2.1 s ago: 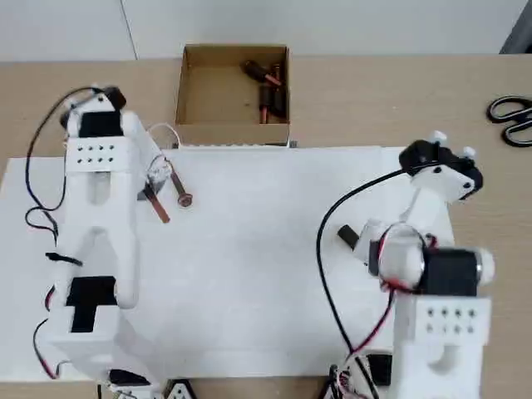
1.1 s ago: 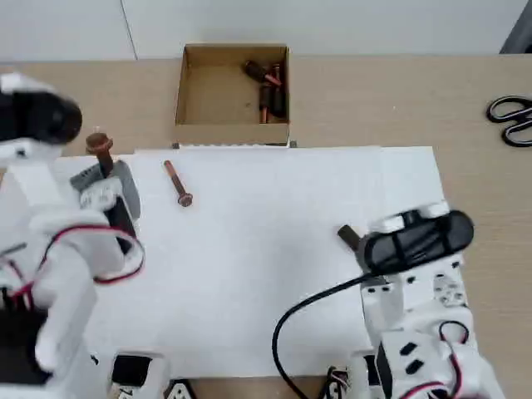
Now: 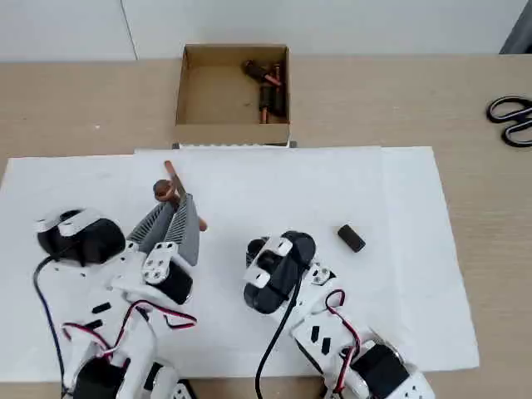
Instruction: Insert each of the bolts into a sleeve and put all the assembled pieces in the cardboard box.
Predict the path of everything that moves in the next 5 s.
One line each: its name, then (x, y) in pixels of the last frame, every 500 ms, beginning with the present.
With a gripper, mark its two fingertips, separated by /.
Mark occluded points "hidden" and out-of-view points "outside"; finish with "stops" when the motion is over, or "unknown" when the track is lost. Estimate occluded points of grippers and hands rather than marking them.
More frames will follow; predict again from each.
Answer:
copper-coloured bolt: (183, 208) (211, 212) (234, 217) (241, 223) (248, 229) (253, 247) (261, 258) hidden hidden hidden hidden
left gripper: (170, 199)/(189, 194) (200, 204)/(217, 199) (224, 209)/(241, 205) (230, 214)/(247, 210) (237, 219)/(254, 216) (242, 237)/(258, 235) (249, 246)/(263, 246) (227, 239)/(241, 240) (185, 230)/(200, 229) (143, 221)/(158, 219) (145, 224)/(159, 222)
right gripper: (253, 259)/(269, 245) (250, 262)/(266, 248) (252, 262)/(268, 249) (260, 258)/(275, 245) (260, 259)/(275, 246) (255, 261)/(271, 249) (255, 262)/(271, 249) (270, 255)/(287, 244) (293, 246)/(310, 235) (316, 237)/(334, 227) (308, 167)/(326, 158)

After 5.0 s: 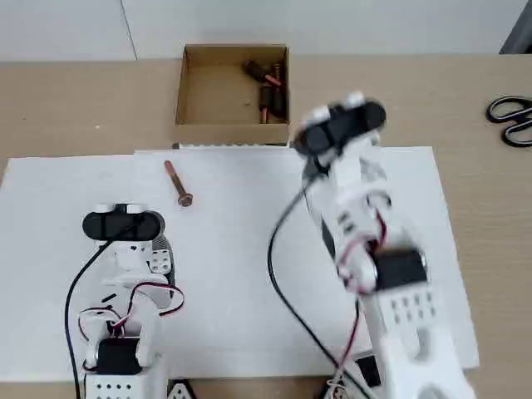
right gripper: (308, 167)/(326, 158) (269, 86)/(283, 80) (261, 95)/(275, 82) (253, 104)/(266, 85) (252, 117)/(264, 94) (276, 152)/(291, 130) (301, 186)/(319, 165) (334, 224)/(353, 202) (340, 239)/(358, 217) (343, 242)/(357, 229) (345, 240)/(359, 228)

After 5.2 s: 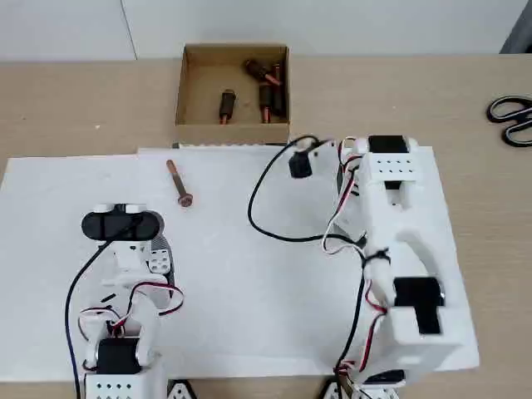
copper-coloured bolt: (180, 184) (180, 184) (180, 184) (180, 184) (180, 184) (180, 184) (180, 184) (179, 185) (176, 182) (172, 176) (164, 179)
left gripper: (144, 224)/(158, 222) (145, 231)/(159, 230) (138, 205)/(153, 205) (144, 177)/(163, 175) (155, 173)/(179, 169) (163, 178)/(191, 174) (171, 185)/(198, 182) (174, 197)/(189, 194) (174, 194)/(186, 189) (174, 186)/(184, 178) (171, 187)/(175, 176)
right gripper: (346, 239)/(360, 227) (378, 227)/(395, 218) (399, 245)/(417, 238) (408, 263)/(426, 258) (418, 271)/(436, 268) (428, 275)/(447, 273) (436, 278)/(455, 278) (436, 278)/(455, 278) (436, 278)/(455, 278) (436, 278)/(455, 279) (432, 282)/(451, 283)

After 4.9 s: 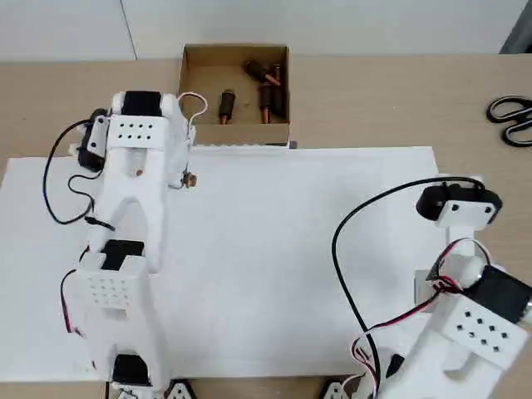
copper-coloured bolt: (166, 176) (153, 192) (157, 207) (157, 207) (157, 207) (157, 207) (157, 207) (157, 207) (156, 205) (156, 193) (157, 182)
left gripper: (174, 184)/(177, 173) (160, 198)/(165, 186) (153, 198)/(169, 166) (138, 186)/(175, 162) (132, 179)/(175, 188) (134, 179)/(165, 210) (142, 184)/(151, 222) (155, 189)/(161, 221) (161, 195)/(166, 218) (165, 188)/(167, 204) (168, 179)/(167, 193)

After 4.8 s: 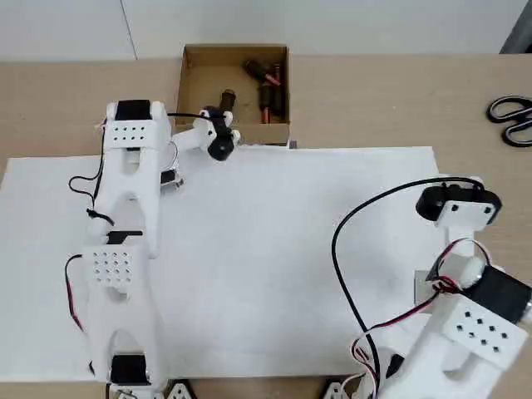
copper-coloured bolt: (157, 182) hidden (153, 180) (159, 169) (168, 177) (182, 188) (186, 189) (178, 185) (190, 188) (202, 194) (213, 207)
black cylindrical sleeve: hidden hidden (418, 229) (351, 203) (284, 205) hidden hidden hidden hidden hidden hidden
left gripper: (166, 177)/(166, 190) (170, 183)/(169, 197) (148, 169)/(162, 173) (150, 155)/(166, 152) (153, 163)/(169, 155) (165, 175)/(180, 166) (170, 178)/(185, 168) (157, 176)/(171, 165) (171, 179)/(186, 168) (186, 184)/(201, 174) (196, 196)/(211, 190)
right gripper: (432, 282)/(451, 283) (440, 273)/(459, 273) (409, 234)/(429, 229) (341, 208)/(361, 201) (274, 209)/(292, 199) (227, 221)/(243, 208) (214, 224)/(229, 210) (212, 226)/(227, 212) (213, 226)/(228, 212) (216, 226)/(231, 212) (220, 225)/(235, 211)

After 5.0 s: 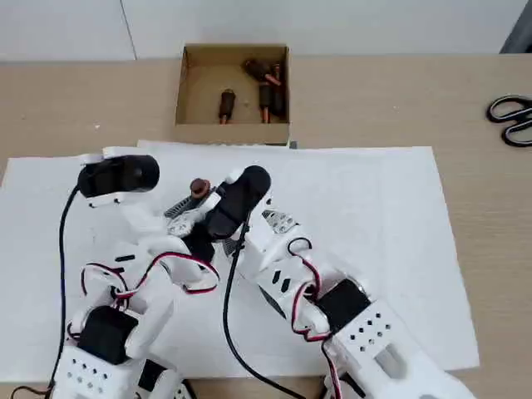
left gripper: (196, 196)/(211, 190) (212, 206)/(225, 205) (216, 214)/(230, 216) (210, 213)/(227, 225) (196, 208)/(216, 221) (163, 213)/(178, 219) (152, 235)/(166, 235) (153, 245)/(166, 245) (154, 249)/(167, 249) stops
right gripper: (220, 225)/(235, 211) (222, 232)/(237, 218) (219, 235)/(234, 221) (223, 238)/(238, 224) (223, 241)/(238, 226) (219, 242)/(234, 228) (266, 193)/(283, 181) (268, 121)/(284, 112) (257, 84)/(272, 75) (248, 96)/(268, 82) (245, 99)/(272, 79)

